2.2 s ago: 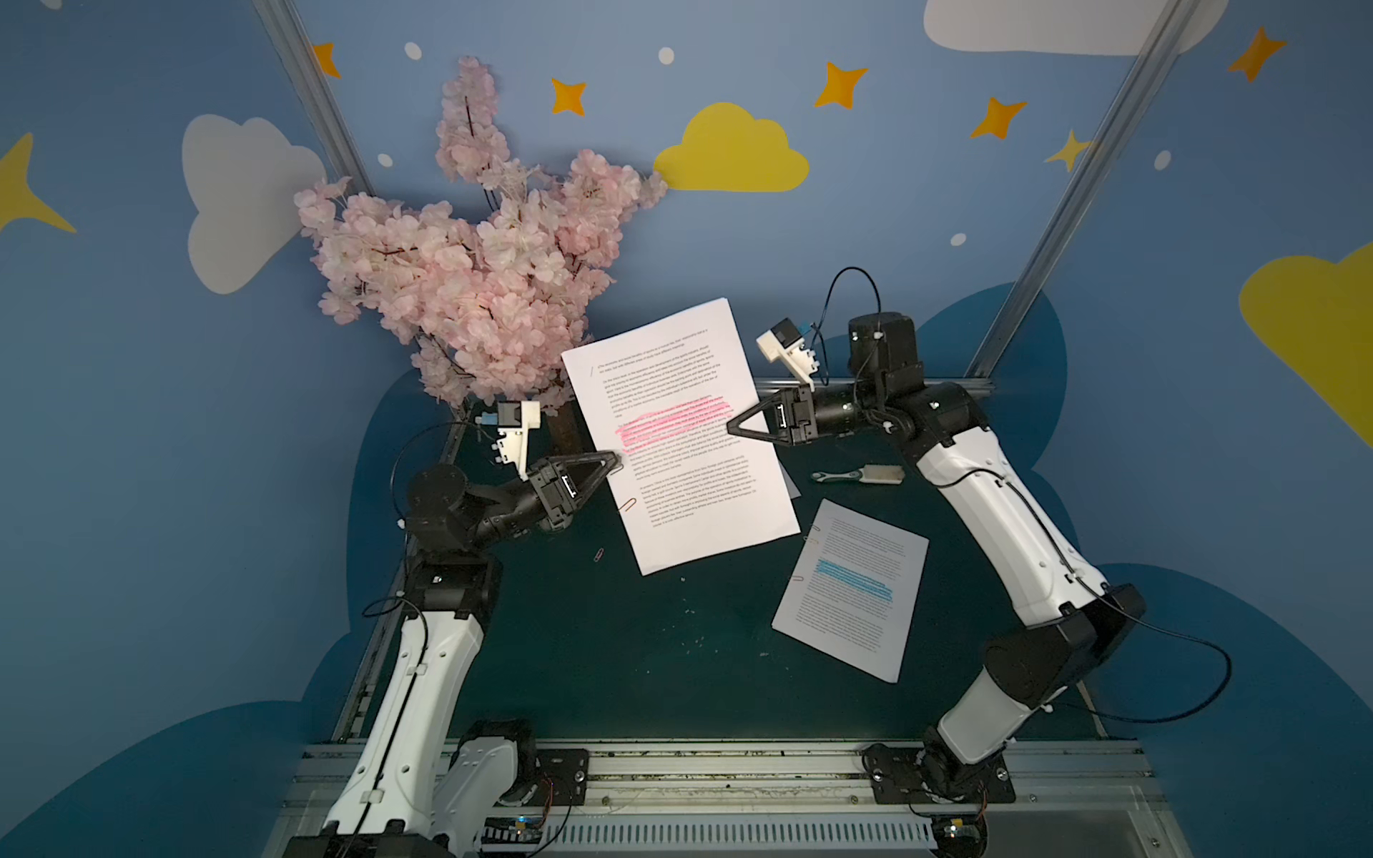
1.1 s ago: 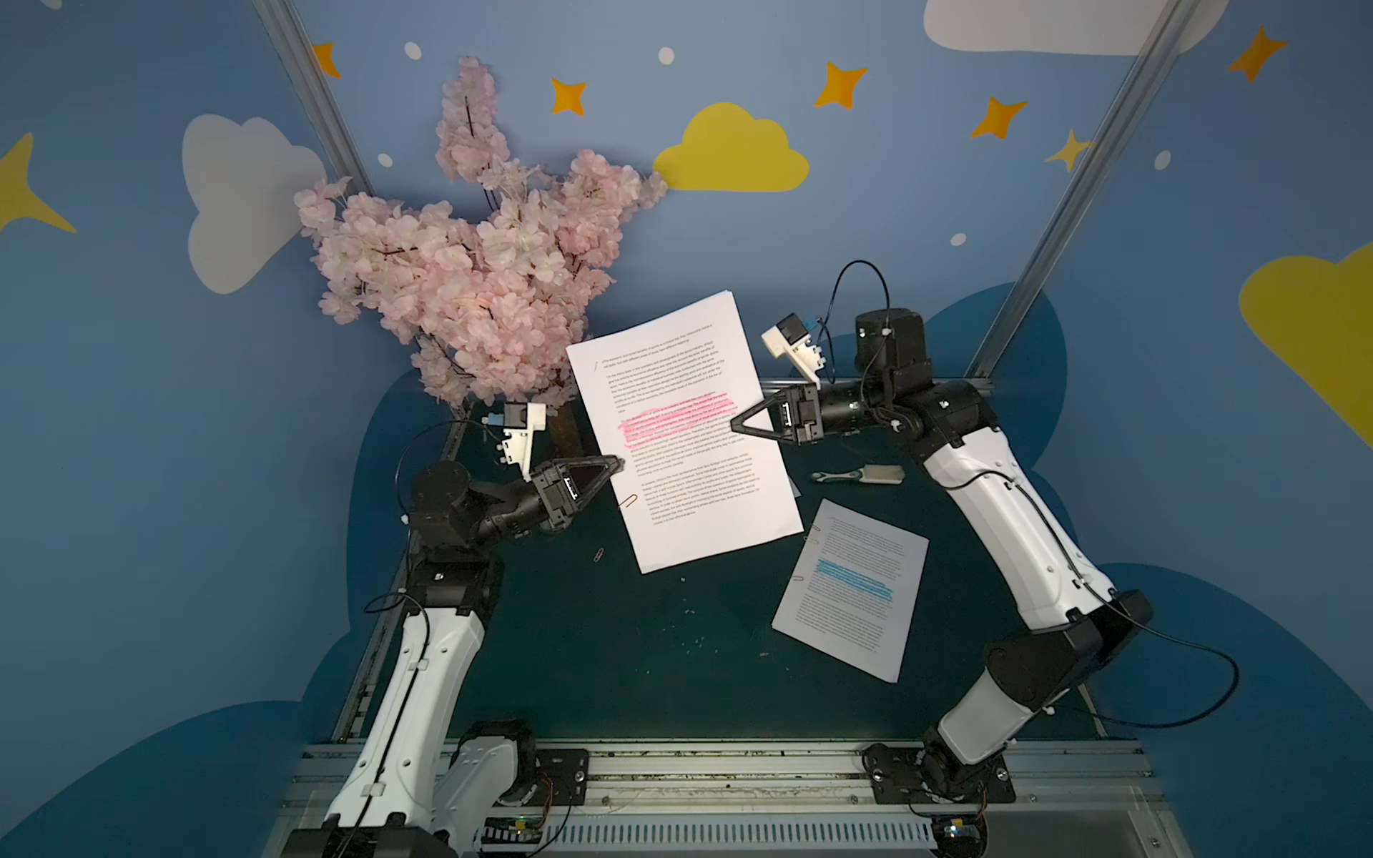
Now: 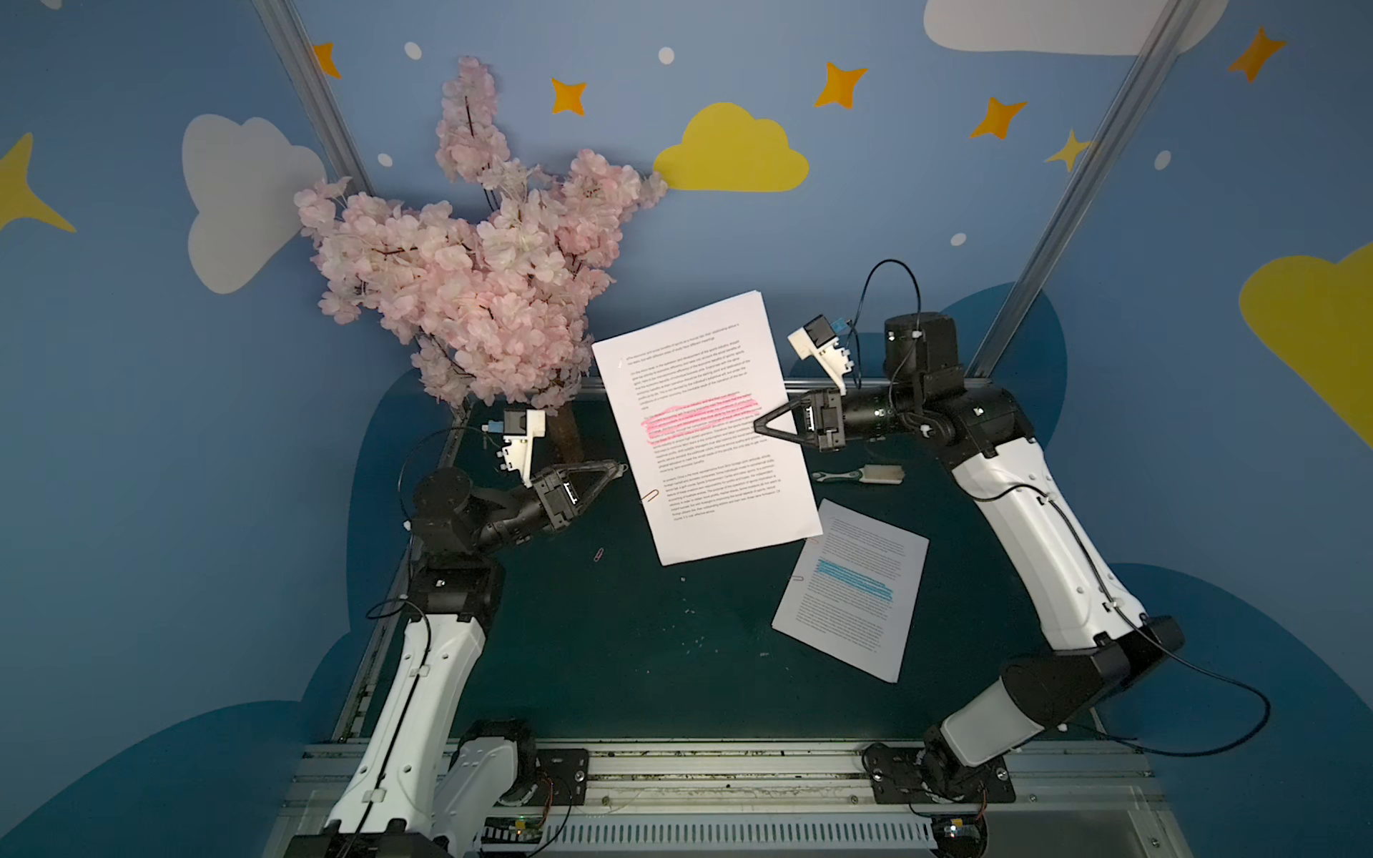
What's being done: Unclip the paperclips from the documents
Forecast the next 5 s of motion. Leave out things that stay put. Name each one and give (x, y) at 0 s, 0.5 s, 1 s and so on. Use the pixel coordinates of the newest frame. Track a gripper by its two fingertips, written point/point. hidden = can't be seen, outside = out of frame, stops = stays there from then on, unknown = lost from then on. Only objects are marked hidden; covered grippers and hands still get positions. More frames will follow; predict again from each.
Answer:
pink-highlighted document: (706, 427) (749, 425) (737, 452) (722, 473) (727, 478) (710, 480) (680, 474) (680, 472) (684, 458) (689, 449) (694, 446)
pale paperclip: (622, 470) (620, 489) (603, 593) (592, 598) stops
red paperclip: (650, 495) (701, 480) (698, 506) (678, 533) (686, 536) (676, 543) (644, 538) (645, 535) (636, 518) stops
left gripper: (624, 468)/(624, 472) (622, 487)/(622, 491) (603, 590)/(603, 595) (596, 581)/(592, 595) (603, 549)/(601, 564) (637, 504)/(633, 515) (633, 480)/(626, 506) (635, 477)/(626, 508) (635, 479)/(626, 510) (640, 491)/(632, 513) (647, 506)/(644, 511)
right gripper: (753, 423)/(753, 427) (766, 418)/(766, 423) (754, 445)/(754, 449) (744, 464)/(744, 469) (742, 470)/(742, 474) (717, 472)/(717, 476) (693, 465)/(693, 470) (691, 458)/(691, 463) (712, 441)/(712, 445) (727, 432)/(727, 436) (732, 431)/(732, 435)

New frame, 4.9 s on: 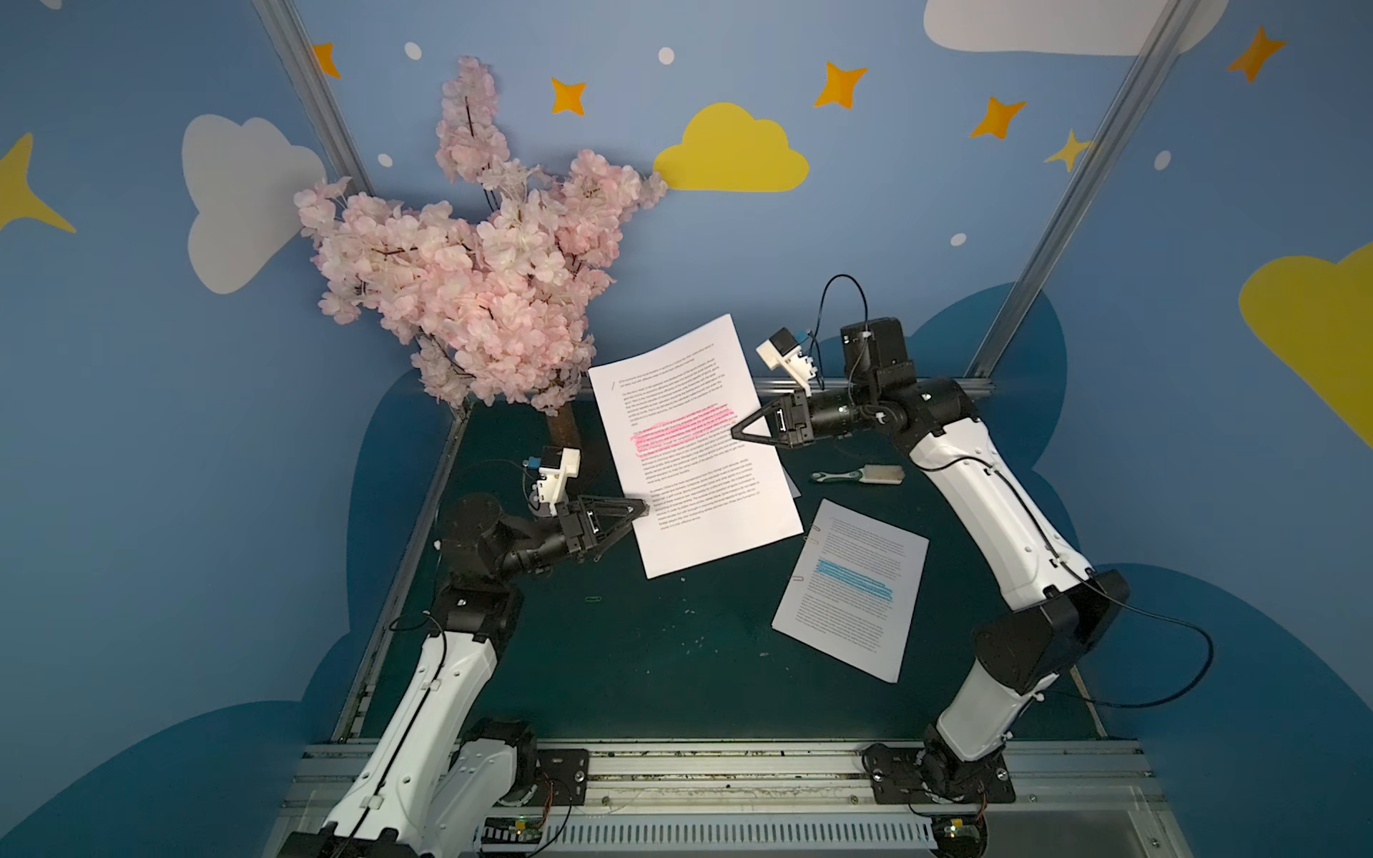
pink-highlighted document: (693, 446) (697, 446) (699, 448) (699, 448) (702, 445) (727, 437) (710, 436) (684, 441) (672, 445) stops
red paperclip: (639, 508) (639, 508) (641, 508) (641, 506) (646, 504) (679, 494) (666, 495) (641, 504) (627, 513) (611, 510) (614, 508)
right gripper: (732, 431)/(732, 435) (732, 431)/(732, 435) (732, 433)/(732, 438) (734, 433)/(734, 438) (737, 432)/(737, 437) (745, 427)/(745, 431) (725, 427)/(725, 431) (697, 432)/(697, 436) (683, 435)/(683, 439) (696, 432)/(696, 436) (705, 433)/(705, 437)

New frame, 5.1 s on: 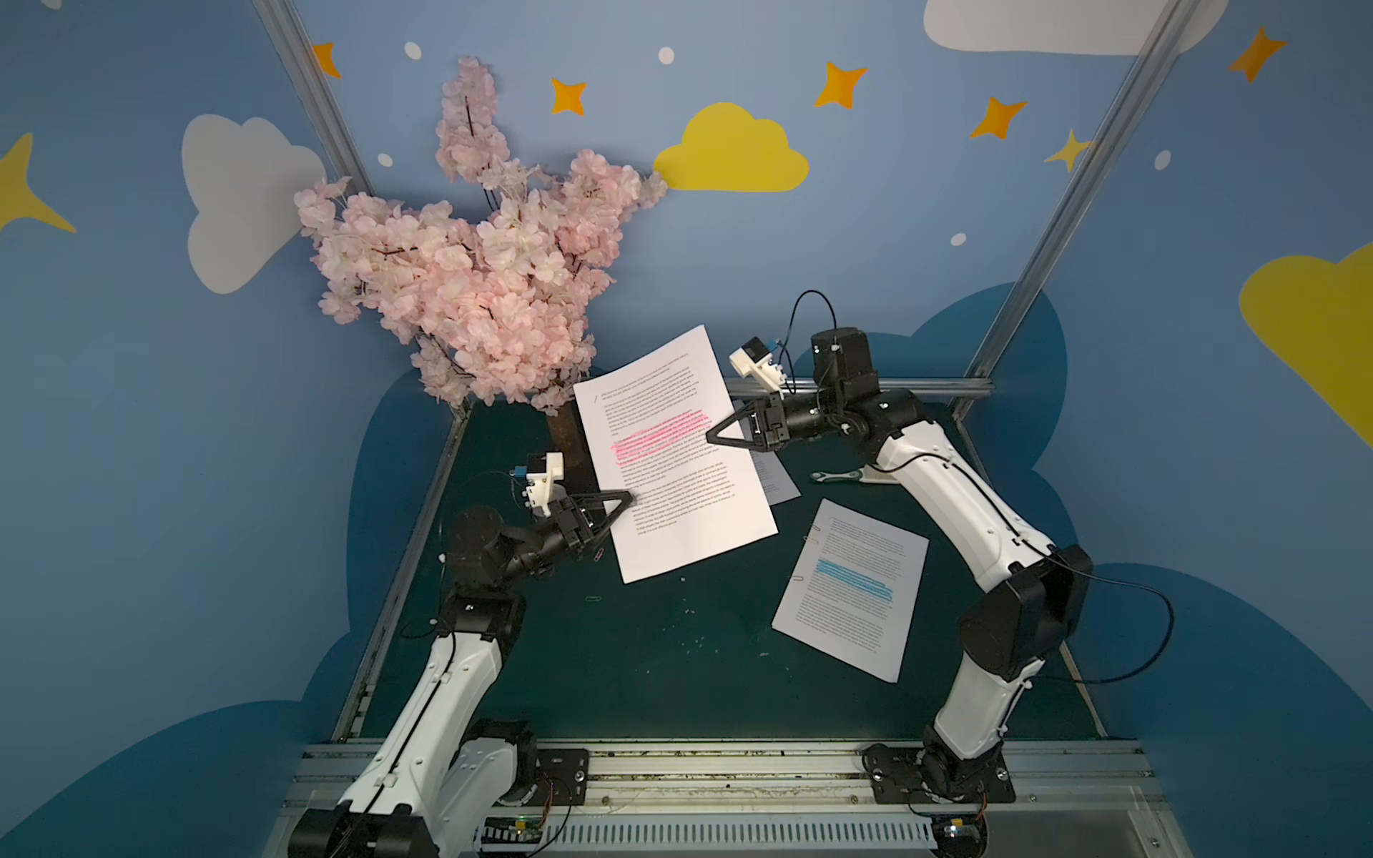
pink-highlighted document: (674, 453) (682, 453) (684, 456) (686, 459) (693, 457) (770, 435) (741, 487) (711, 540) (695, 582) (693, 607) (684, 594)
red paperclip: (616, 508) (622, 506) (625, 506) (629, 508) (631, 506) (633, 515) (586, 574) (559, 598) stops
left gripper: (633, 495)/(620, 515) (633, 500)/(626, 511) (633, 503)/(630, 509) (635, 506)/(633, 511) (633, 504)/(631, 508) (631, 511)/(631, 515) (587, 570)/(586, 574) (564, 591)/(561, 598) (569, 571)/(561, 586) (584, 553)/(577, 568) (596, 554)/(587, 572)
right gripper: (706, 433)/(706, 438) (717, 433)/(717, 438) (720, 437)/(720, 441) (725, 440)/(725, 444) (734, 438)/(734, 442) (757, 416)/(757, 420) (733, 466)/(733, 470) (708, 514)/(708, 518) (702, 551)/(704, 555) (723, 581)/(725, 586) (721, 576)/(727, 584)

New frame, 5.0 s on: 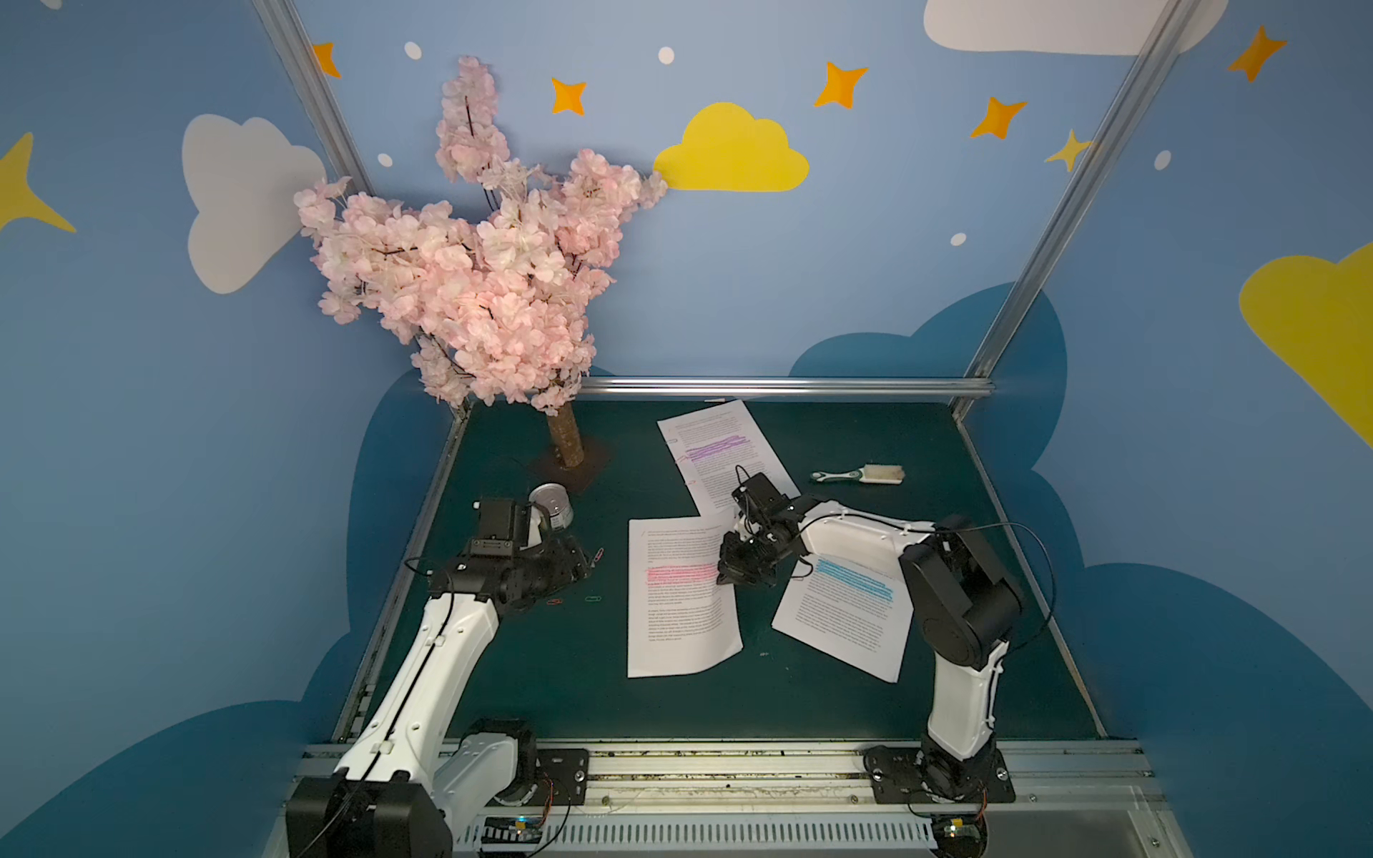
blue-highlighted document: (852, 590) (852, 590) (852, 590) (852, 590) (853, 590) (857, 590) (872, 582) (877, 581) (869, 585) (803, 542) (762, 501)
red paperclip: hidden hidden (817, 532) (817, 532) (817, 532) (817, 534) (839, 518) (851, 513) (844, 517) hidden hidden
left gripper: (594, 556)/(586, 573) (614, 537)/(612, 565) (738, 524)/(736, 550) (816, 555)/(812, 577) (834, 563)/(828, 579) (837, 561)/(815, 576) (858, 540)/(827, 567) (858, 564)/(832, 580) (838, 586)/(832, 589) (805, 535)/(801, 539) (763, 505)/(761, 510)
right gripper: (719, 577)/(723, 583) (753, 563)/(781, 585) (857, 572)/(895, 604) (889, 593)/(923, 631) (874, 599)/(903, 638) (871, 601)/(895, 637) (867, 599)/(891, 635) (867, 598)/(888, 635) (869, 598)/(892, 633) (861, 518)/(872, 543) (801, 456)/(819, 482)

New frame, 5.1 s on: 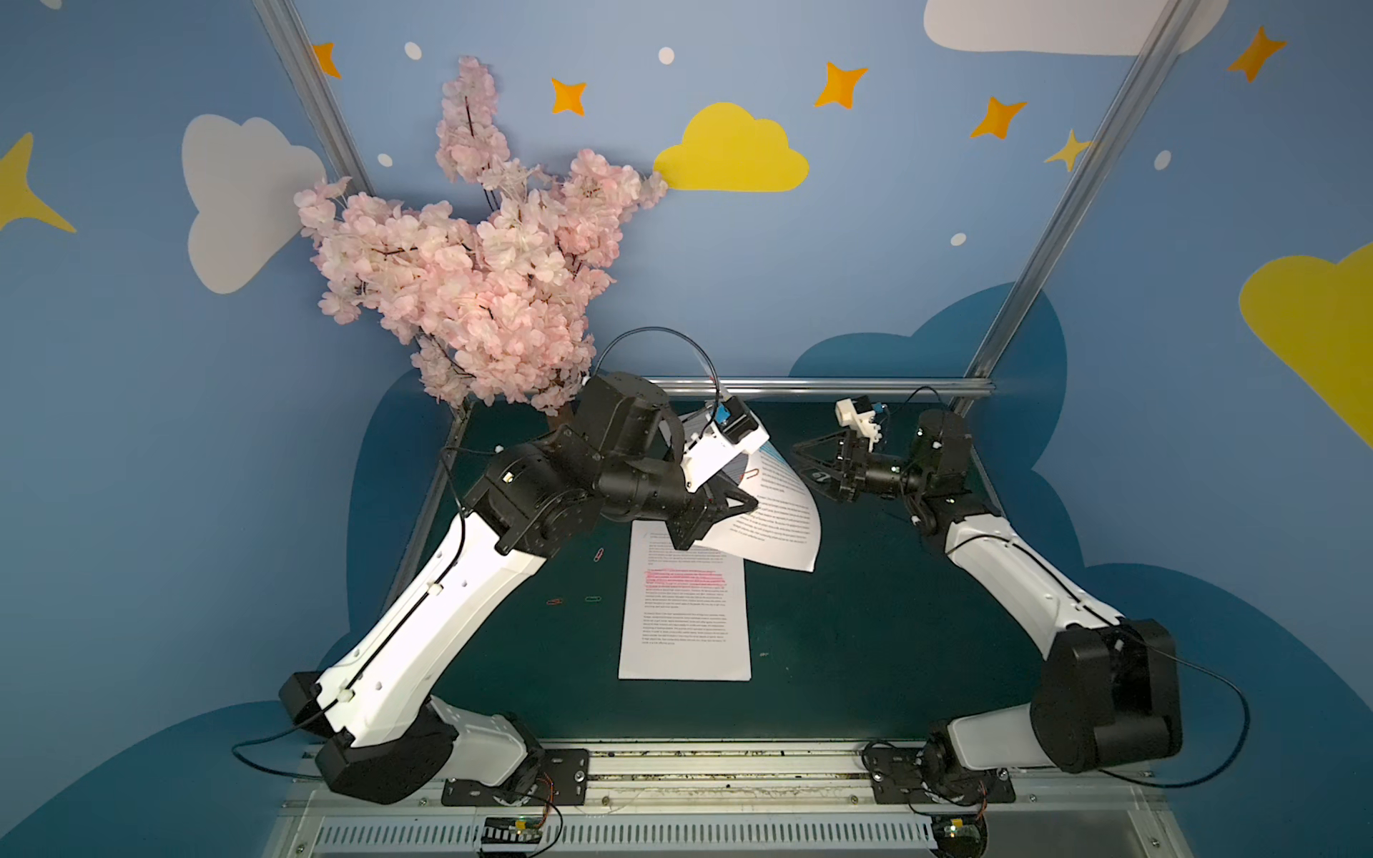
blue-highlighted document: (757, 495) (753, 487) (748, 496) (749, 482) (756, 452) (761, 462) (767, 472) (783, 480) (805, 484) (787, 493) (758, 466)
red paperclip: hidden hidden hidden hidden (703, 400) (696, 406) (690, 413) (693, 418) (706, 432) (679, 442) (666, 437)
left gripper: (757, 502)/(755, 506) (742, 498)/(740, 502) (736, 508)/(734, 512) (725, 517)/(723, 521) (712, 518)/(710, 523) (708, 528)/(706, 533) (704, 539)/(702, 543) (710, 553)/(699, 549) (714, 474)/(694, 462) (707, 441)/(686, 446) (699, 455)/(678, 448)
right gripper: (792, 448)/(811, 474) (768, 425)/(781, 446) (766, 444)/(785, 462) (782, 427)/(802, 452) (802, 405)/(816, 428) (812, 399)/(824, 416) (822, 394)/(831, 405) (813, 410)/(815, 414) (820, 419)/(822, 423) (799, 428)/(802, 432) (790, 412)/(793, 416)

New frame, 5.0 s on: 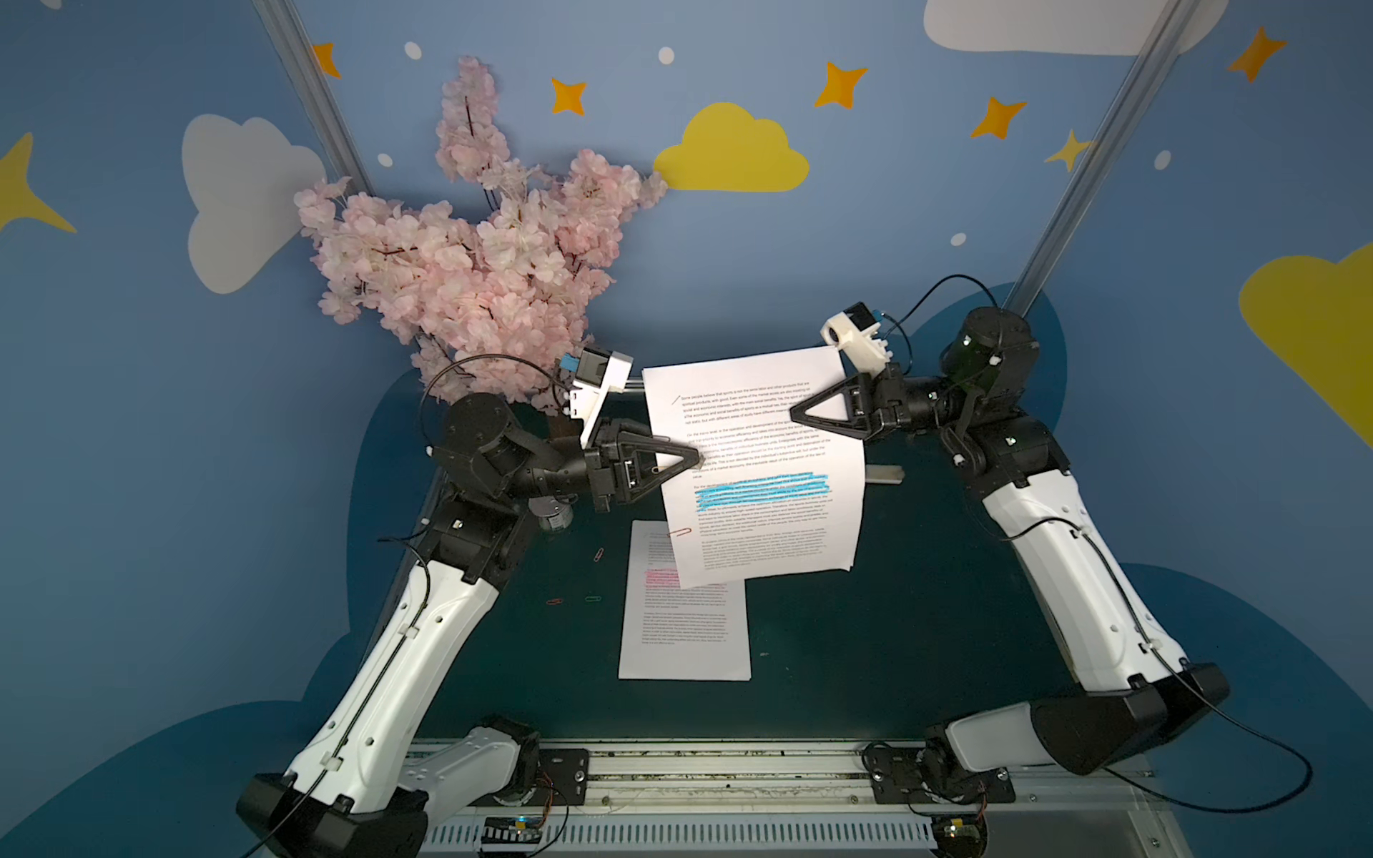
blue-highlighted document: (757, 465) (772, 476) (770, 479) (769, 481) (767, 482) (766, 483) (792, 481) (800, 506) (804, 517) stops
red paperclip: (665, 438) (676, 433) (679, 438) (680, 444) (679, 444) (678, 444) (670, 456) (621, 537) (567, 585) (554, 592) (553, 592)
left gripper: (699, 455)/(678, 448) (695, 457)/(678, 448) (696, 450)/(684, 447) (695, 447)/(688, 448) (689, 444)/(686, 447) (684, 442)/(684, 446) (670, 452)/(670, 456) (621, 535)/(621, 539) (575, 583)/(570, 591) (597, 546)/(589, 563) (641, 526)/(629, 543)
right gripper: (789, 412)/(792, 416) (802, 412)/(804, 416) (799, 420)/(801, 425) (797, 425)/(797, 429) (794, 425)/(794, 429) (792, 425)/(792, 429) (798, 429)/(800, 433) (802, 447)/(804, 451) (804, 459)/(804, 463) stops

